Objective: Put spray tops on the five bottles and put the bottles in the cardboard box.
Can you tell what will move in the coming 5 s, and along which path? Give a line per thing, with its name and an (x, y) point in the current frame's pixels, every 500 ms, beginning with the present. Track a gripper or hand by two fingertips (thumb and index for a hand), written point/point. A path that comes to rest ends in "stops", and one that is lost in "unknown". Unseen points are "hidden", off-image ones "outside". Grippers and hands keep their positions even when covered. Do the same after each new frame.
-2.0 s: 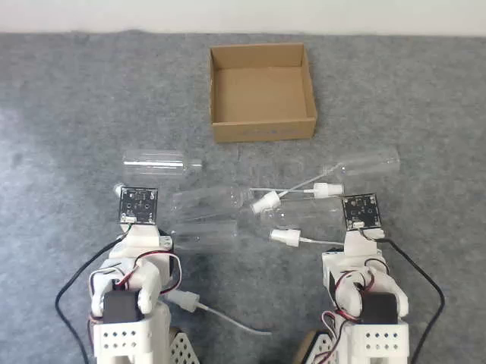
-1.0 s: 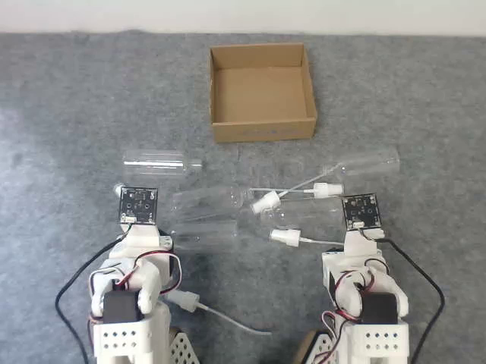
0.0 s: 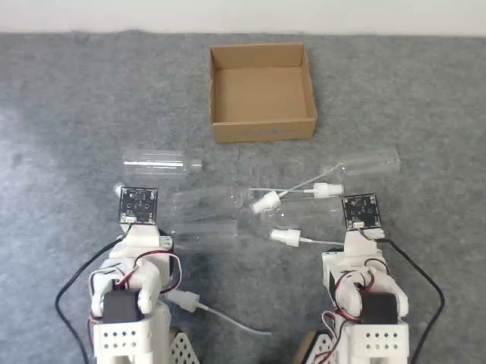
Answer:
left gripper: (144, 225)/(154, 225) (144, 225)/(154, 225) (140, 214)/(150, 215) stops
right gripper: (347, 244)/(356, 243) (347, 244)/(356, 243) (353, 241)/(364, 241) (362, 220)/(373, 220) (337, 224)/(349, 217) (294, 234)/(312, 220) (283, 243)/(308, 219) (278, 247)/(306, 219) (279, 245)/(305, 218) (282, 243)/(304, 216) (284, 244)/(298, 224)

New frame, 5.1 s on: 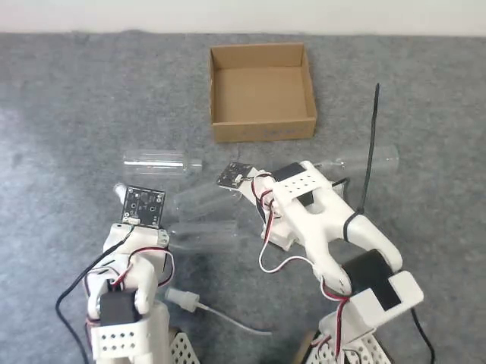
white spray top with tube: hidden (300, 243) (295, 231) (299, 234) (302, 232) (311, 224) (318, 216) (325, 210) stops
left gripper: (140, 212)/(149, 213) (140, 212)/(149, 213) (139, 211)/(148, 213) (137, 209)/(146, 210) (121, 193)/(133, 196) (129, 180)/(147, 187) (159, 176)/(195, 199) (194, 176)/(219, 212) (208, 183)/(225, 225) (210, 185)/(226, 227) (210, 187)/(222, 229)
right gripper: (284, 244)/(296, 227) (275, 237)/(288, 221) (277, 220)/(293, 208) (280, 219)/(298, 208) (283, 215)/(302, 206) (293, 208)/(313, 199) (304, 199)/(324, 193) (313, 192)/(334, 189) stops

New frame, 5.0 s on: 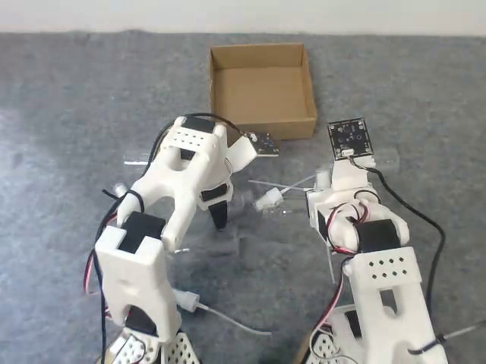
white spray top with tube: (324, 210) (324, 210) (324, 210) (324, 210) (324, 210) (324, 209) (323, 191) (306, 160) (284, 126) (251, 100) (214, 80)
clear plastic bottle: (213, 203) (215, 182) (208, 177) (200, 172) (193, 171) (186, 174) (184, 177) (185, 178) (187, 180) (187, 173) (187, 171)
left gripper: (210, 187)/(222, 229) (202, 166)/(216, 209) (192, 165)/(216, 202) (182, 164)/(215, 196) (174, 165)/(215, 189) (172, 170)/(215, 181) (170, 173)/(214, 180) (171, 175)/(214, 182) (172, 177)/(216, 184) (172, 168)/(217, 174) (172, 165)/(217, 170)
right gripper: (312, 192)/(333, 189) (312, 192)/(333, 189) (312, 192)/(333, 189) (312, 192)/(333, 189) (312, 191)/(334, 189) (313, 191)/(335, 189) (313, 172)/(337, 172) (295, 142)/(326, 141) (272, 110)/(311, 106) (235, 90)/(278, 84) (197, 70)/(237, 62)

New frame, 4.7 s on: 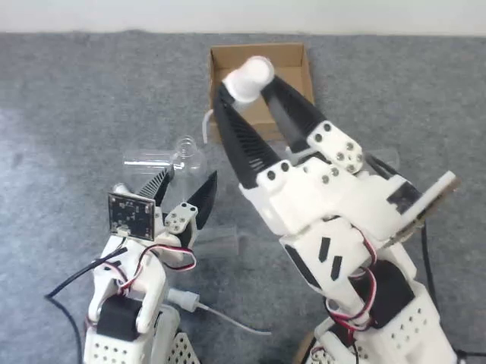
white spray top with tube: (238, 89) (198, 74) (196, 66) (197, 93) (189, 130) (187, 139) (185, 149) (184, 153) (178, 148) (169, 142) (185, 86)
clear plastic bottle: (187, 171) (187, 171) (187, 171) (188, 173) (188, 174) (187, 176) (187, 177) (187, 177) (183, 168) (177, 153) (192, 108)
left gripper: (172, 165)/(217, 170) (172, 165)/(217, 170) (172, 165)/(217, 170) (174, 166)/(217, 172) (175, 167)/(217, 174) (174, 167)/(217, 174) (174, 167)/(217, 175) (174, 168)/(216, 175) (168, 157)/(213, 161) (157, 148)/(209, 146) (173, 100)/(224, 100)
right gripper: (220, 83)/(265, 76) (181, 61)/(219, 53) (179, 49)/(215, 43) (181, 83)/(213, 77) (174, 124)/(202, 115) (175, 140)/(210, 126) (177, 157)/(218, 137) (199, 151)/(240, 128) (290, 148)/(330, 147) (348, 144)/(382, 156) (356, 142)/(389, 154)

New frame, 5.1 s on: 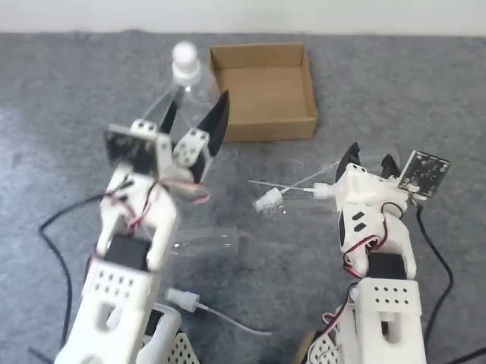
white spray top with tube: (189, 73) (208, 32) (214, 27) (221, 23) (233, 30) (252, 52) (272, 75) (277, 81) (273, 76) stops
clear plastic bottle: (196, 97) (213, 59) (218, 54) (223, 49) (231, 53) (243, 73) (256, 93) (255, 96) (244, 87) (242, 86) (240, 88)
left gripper: (178, 89)/(228, 89) (191, 55)/(237, 54) (200, 50)/(241, 48) (208, 44)/(246, 42) (213, 42)/(249, 41) (213, 48)/(250, 48) (213, 53)/(252, 55) (216, 57)/(256, 64) (223, 59)/(264, 75) (228, 60)/(264, 83) (227, 72)/(253, 102)
human hand: outside outside outside outside (199, 358)/(212, 360) (187, 359)/(200, 358) (175, 360)/(188, 357) outside outside outside outside

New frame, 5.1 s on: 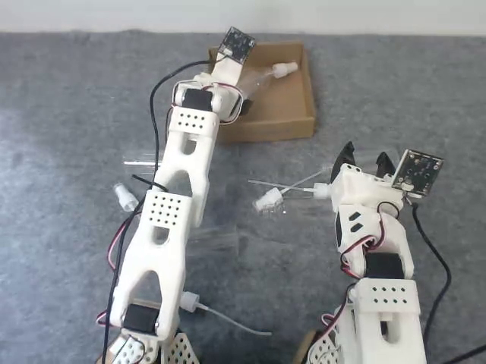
white spray top with tube: (273, 74) (273, 74) (272, 74) (272, 73) (272, 70) (272, 67) (271, 69) (262, 78) (255, 80) stops
clear plastic bottle: (240, 88) (239, 88) (238, 87) (238, 86) (239, 84) (240, 82) (235, 78) (213, 46) (206, 46) (200, 80) (200, 101)
left gripper: (226, 75)/(251, 106) (227, 74)/(251, 105) (228, 74)/(252, 104) (228, 74)/(251, 105) (226, 76)/(248, 106) (224, 77)/(244, 108) (217, 72)/(238, 104) (193, 45)/(219, 77) (180, 50)/(208, 84) (173, 83)/(203, 120) (170, 107)/(204, 141)

